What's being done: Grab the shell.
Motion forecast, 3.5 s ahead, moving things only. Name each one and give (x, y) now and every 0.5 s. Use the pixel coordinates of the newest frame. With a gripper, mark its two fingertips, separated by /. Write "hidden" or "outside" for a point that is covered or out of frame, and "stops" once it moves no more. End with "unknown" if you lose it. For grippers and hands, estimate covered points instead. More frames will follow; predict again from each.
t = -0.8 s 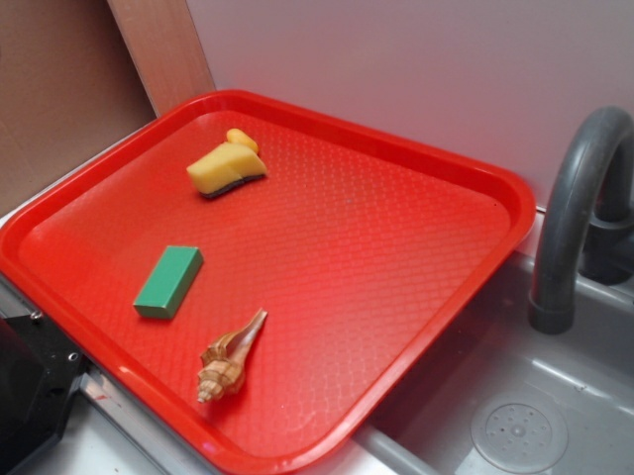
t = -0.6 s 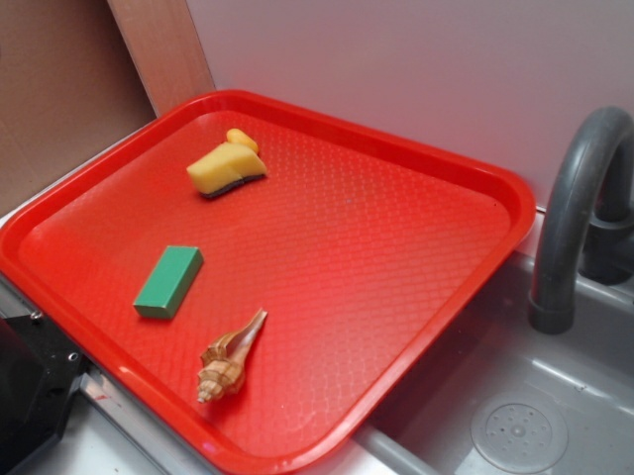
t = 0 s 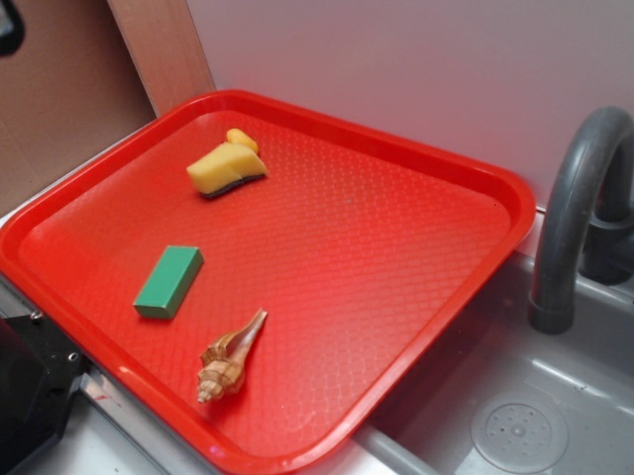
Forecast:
tan spiral seashell: (228, 359) (228, 359) (228, 359) (228, 359) (223, 359) (217, 357) (202, 305) (111, 148)
robot's right gripper: outside/(2, 47) (8, 71)/(77, 61) (120, 225)/(191, 235) (196, 306)/(269, 320) (206, 357)/(277, 379) (207, 369)/(261, 388) (195, 326)/(250, 344) (88, 142)/(150, 135)

